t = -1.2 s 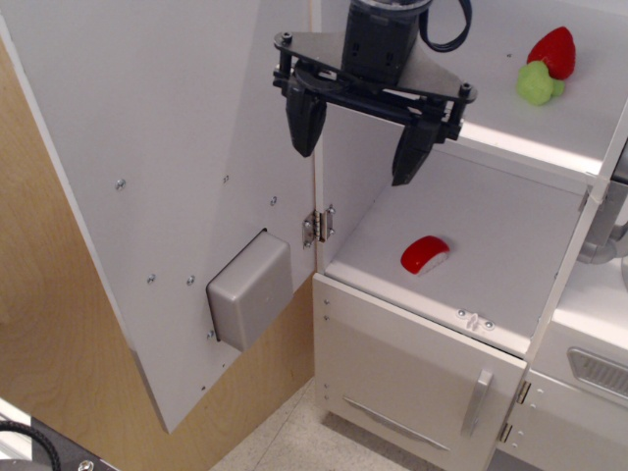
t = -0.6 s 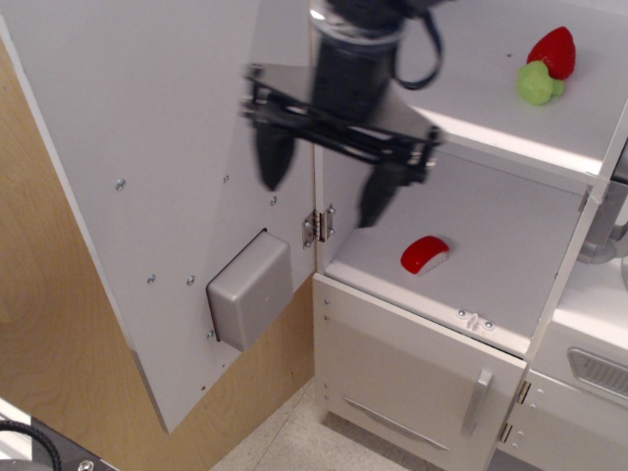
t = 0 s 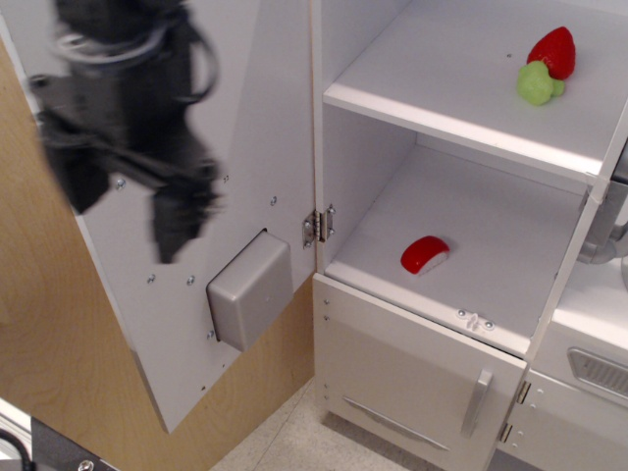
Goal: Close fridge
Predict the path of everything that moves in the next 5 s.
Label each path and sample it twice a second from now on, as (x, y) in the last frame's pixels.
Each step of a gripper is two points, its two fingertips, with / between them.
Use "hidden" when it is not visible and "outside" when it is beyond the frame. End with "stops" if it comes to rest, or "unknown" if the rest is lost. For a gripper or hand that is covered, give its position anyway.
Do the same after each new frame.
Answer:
white fridge door with dispenser: (182, 172) (182, 172) (182, 172) (182, 172) (190, 174) (220, 181) (294, 194) (374, 194) (432, 184) (448, 176) (452, 171)
black two-finger gripper: (80, 212)/(167, 262) (0, 238)/(35, 295) (0, 202)/(7, 252) (0, 171)/(0, 212) (1, 162)/(21, 198) (22, 182)/(84, 217) (131, 226)/(202, 266) (251, 223)/(329, 261) (339, 191)/(419, 220) (361, 170)/(439, 193) (368, 159)/(445, 180)

